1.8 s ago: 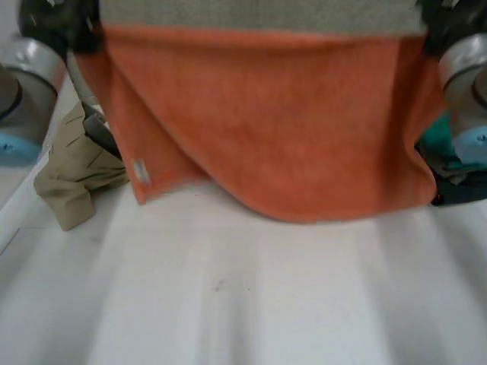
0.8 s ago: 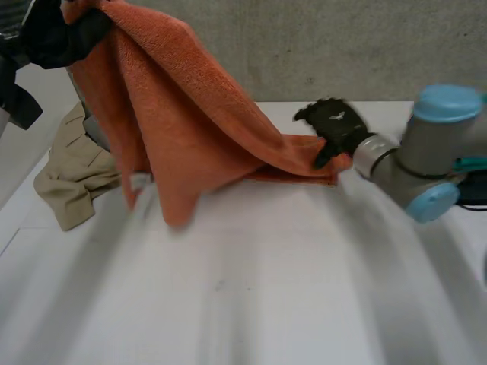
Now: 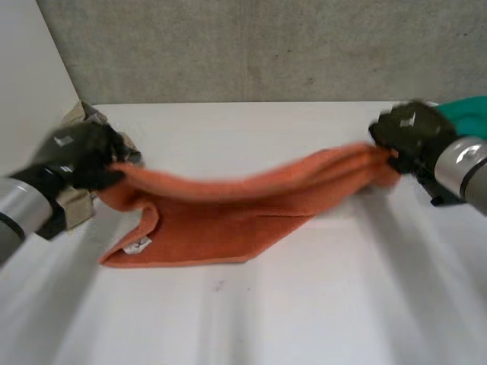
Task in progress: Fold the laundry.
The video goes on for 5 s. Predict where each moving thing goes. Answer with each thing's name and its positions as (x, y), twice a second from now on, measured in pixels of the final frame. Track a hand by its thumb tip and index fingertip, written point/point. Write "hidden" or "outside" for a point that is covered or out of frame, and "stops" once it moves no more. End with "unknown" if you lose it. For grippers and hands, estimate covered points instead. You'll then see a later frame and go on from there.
orange towel: (236, 207) (250, 143) (267, 180) (270, 191) (276, 190) (282, 211) (285, 229) (284, 216) (283, 208) (328, 216) (288, 216)
left robot hand: (124, 176)/(122, 157) (124, 84)/(129, 67) (136, 172)/(137, 156) (126, 186)/(125, 171) (118, 179)/(116, 164) (113, 219)/(115, 203) (112, 252)/(118, 232) (124, 214)/(139, 165) (137, 204)/(155, 136) (135, 207)/(148, 134) (145, 212)/(160, 137)
right robot hand: (391, 161)/(375, 142) (389, 84)/(377, 59) (370, 192)/(358, 168) (397, 214)/(370, 173) (405, 210)/(391, 186) (423, 217)/(406, 200) (436, 222)/(413, 200) (418, 201)/(393, 156) (420, 218)/(397, 173) outside (205, 232)/(197, 218)

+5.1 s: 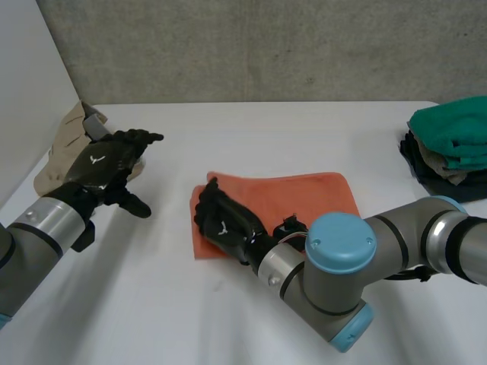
orange towel: (275, 215) (266, 214) (256, 214) (251, 218) (240, 220) (238, 221) (239, 217) (277, 199) (372, 158) (466, 117) (466, 119)
left robot hand: (148, 214)/(163, 138) (163, 212)/(179, 133) (186, 211)/(203, 130) (246, 213)/(267, 138) (215, 245)/(227, 183) (223, 204)/(261, 120) (240, 218)/(298, 129) (253, 227)/(318, 135) (262, 200)/(320, 101) (270, 174)/(322, 67) (279, 178)/(335, 62)
right robot hand: (205, 232)/(197, 218) (243, 226)/(224, 202) (276, 218)/(251, 183) (287, 205)/(276, 146) (271, 240)/(259, 182) (263, 263)/(236, 198) (257, 257)/(231, 205) (253, 249)/(231, 209) outside outside outside

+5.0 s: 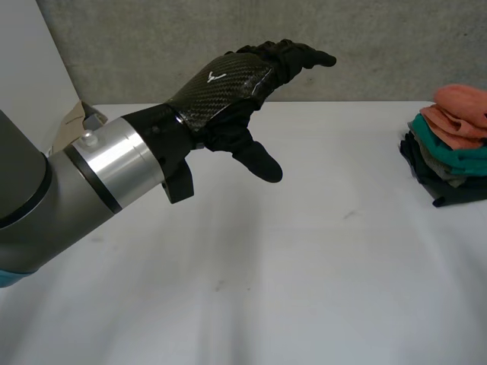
khaki shorts: (84, 164) (84, 164) (85, 166) (164, 201) (243, 236) (258, 246) (259, 239) (266, 233) (275, 249) (282, 262) (285, 256)
left robot hand: (279, 178)/(335, 62) (129, 26)/(156, 0) (96, 162)/(103, 108) (170, 193)/(190, 125) (244, 225)/(278, 142) (188, 237)/(216, 170) (127, 207)/(142, 171) (126, 167)/(134, 144) (151, 195)/(166, 144) (171, 217)/(192, 143) (190, 195)/(207, 133)
right robot hand: outside outside (346, 215)/(317, 151) (365, 209)/(343, 143) (383, 202)/(368, 135) (348, 270)/(320, 196) (318, 285)/(286, 228) (322, 233)/(303, 199) (337, 240)/(323, 189) (347, 255)/(340, 194) (328, 188)/(319, 170)

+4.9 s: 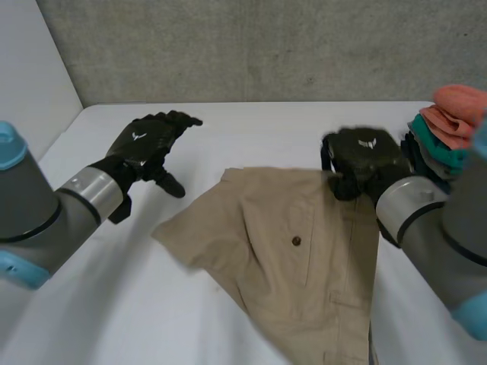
khaki shorts: (289, 255) (270, 262) (247, 207) (229, 165) (232, 176) (209, 240) (207, 225) (242, 262) (249, 227) (252, 207) (249, 206)
left robot hand: (183, 195)/(202, 123) (221, 194)/(228, 173) (202, 195)/(208, 170) (183, 203)/(187, 175) (161, 230)/(163, 208) (139, 360)/(157, 338) (141, 262)/(148, 245) (146, 336)/(156, 323) (165, 224)/(170, 210) (177, 172)/(192, 124) (183, 201)/(206, 128)
right robot hand: (333, 186)/(326, 167) (304, 198)/(294, 181) (306, 193)/(291, 167) (309, 197)/(292, 166) (318, 227)/(304, 205) (339, 316)/(324, 306) (314, 279)/(294, 254) (369, 313)/(347, 288) (342, 222)/(328, 198) (333, 195)/(316, 151) (347, 219)/(332, 183)

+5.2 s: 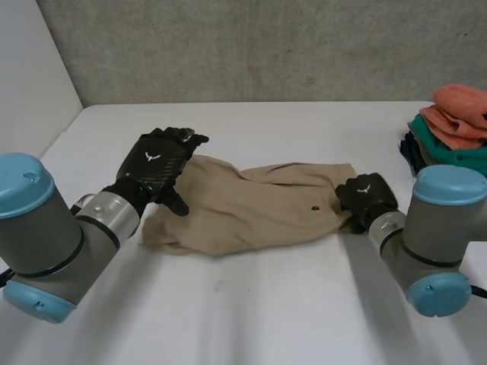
orange towel: (466, 119) (466, 119) (466, 119) (466, 119) (466, 119) (466, 119) (466, 119) (466, 119) (461, 137) stops
khaki shorts: (245, 205) (278, 205) (264, 218) (257, 223) (256, 223) (256, 223) (272, 143) (460, 32) (464, 111) (461, 105) (461, 105)
left robot hand: (186, 213)/(208, 139) (178, 210)/(199, 131) (228, 207)/(251, 134) (228, 235)/(245, 171) (229, 196)/(271, 115) (259, 240)/(333, 147) (242, 188)/(298, 91) (246, 139)/(293, 24) (260, 182)/(314, 83) (238, 156)/(293, 52) (101, 65)/(122, 0)
right robot hand: (352, 225)/(340, 202) (283, 213)/(263, 182) (300, 210)/(283, 154) (299, 240)/(277, 182) (301, 228)/(268, 159) (266, 264)/(240, 204) (283, 156)/(267, 113) (468, 49)/(403, 27) (485, 137)/(473, 116) outside (457, 38)/(411, 13)

